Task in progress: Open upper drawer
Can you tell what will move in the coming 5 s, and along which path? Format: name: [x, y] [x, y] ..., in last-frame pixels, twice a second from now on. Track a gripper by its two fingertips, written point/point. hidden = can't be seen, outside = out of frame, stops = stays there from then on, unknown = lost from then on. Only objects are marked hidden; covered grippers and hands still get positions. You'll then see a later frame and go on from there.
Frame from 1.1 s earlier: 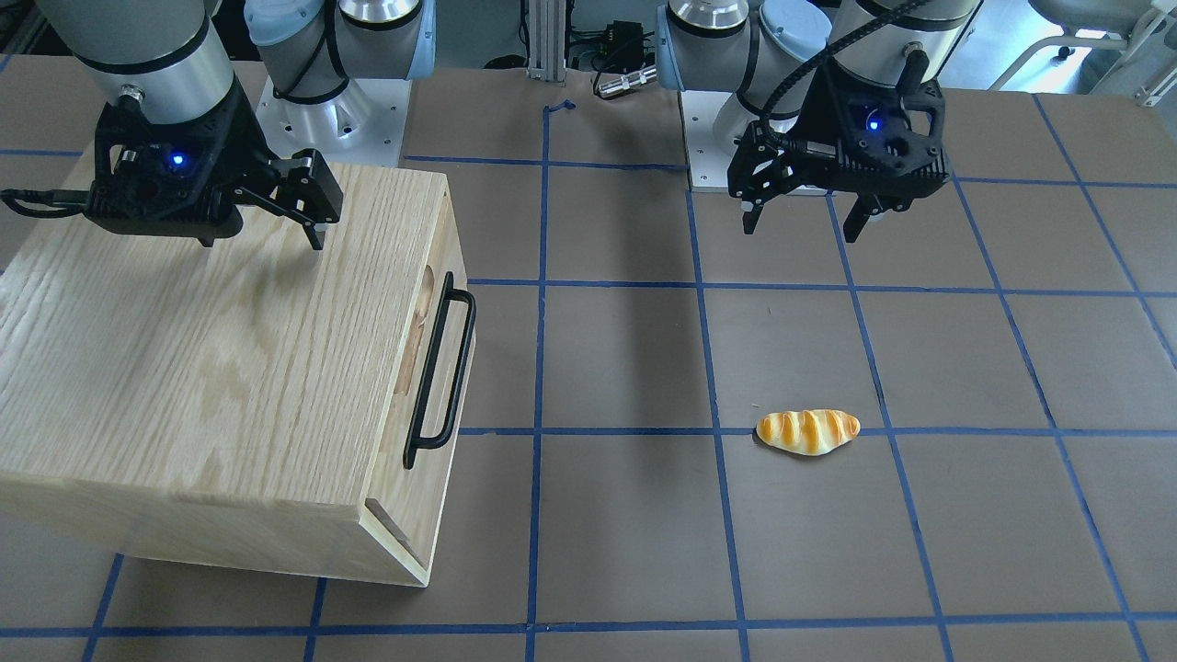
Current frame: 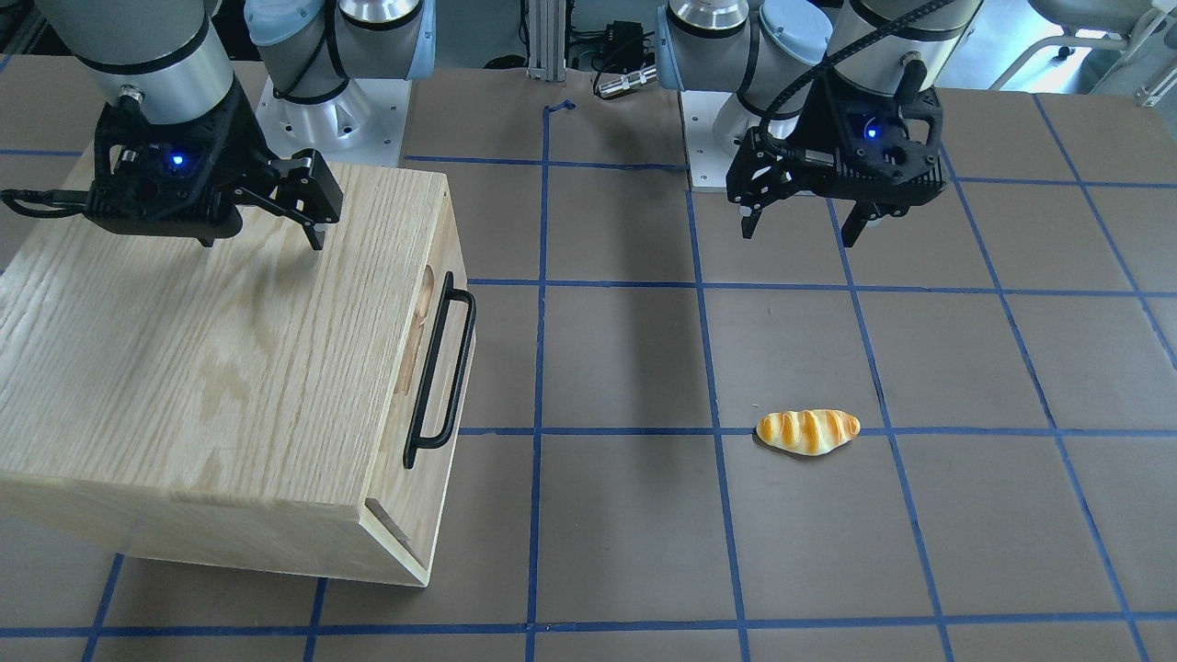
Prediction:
wooden upper drawer with black handle: [285, 377] [285, 377] [285, 377] [285, 377] [285, 377] [285, 377] [285, 377] [285, 377] [286, 377] [302, 377] [336, 378]
robot's left gripper: [841, 240]/[750, 233] [838, 240]/[748, 234] [804, 267]/[718, 261] [688, 322]/[608, 318] [564, 350]/[484, 341] [525, 359]/[445, 348] [523, 369]/[444, 357] [524, 374]/[446, 360] [531, 381]/[453, 365] [547, 385]/[468, 368] [584, 392]/[506, 375]

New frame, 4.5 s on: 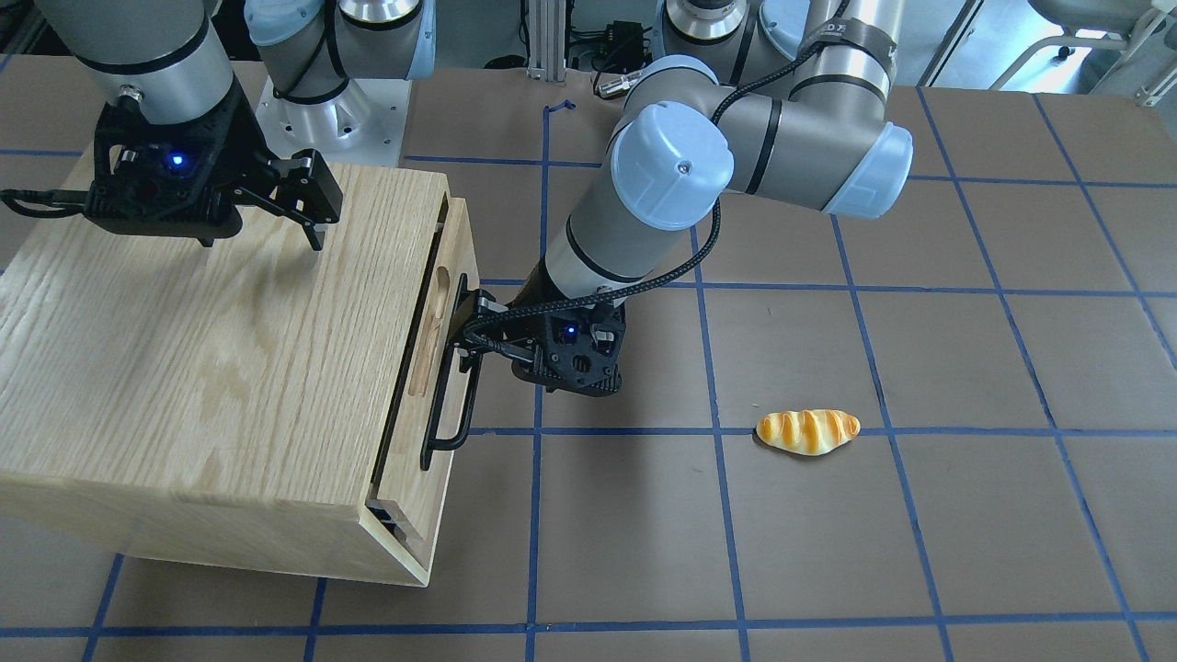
wooden upper drawer with black handle: [302, 377] [336, 378] [371, 379] [411, 379] [449, 381] [474, 382] [491, 383] stops
robot's left gripper: [547, 385]/[468, 368] [584, 392]/[506, 375] [610, 394]/[531, 379] [656, 393]/[577, 377] [690, 395]/[612, 381] [716, 397]/[639, 384] [738, 359]/[658, 346] [831, 262]/[743, 256] [884, 224]/[793, 222] stops

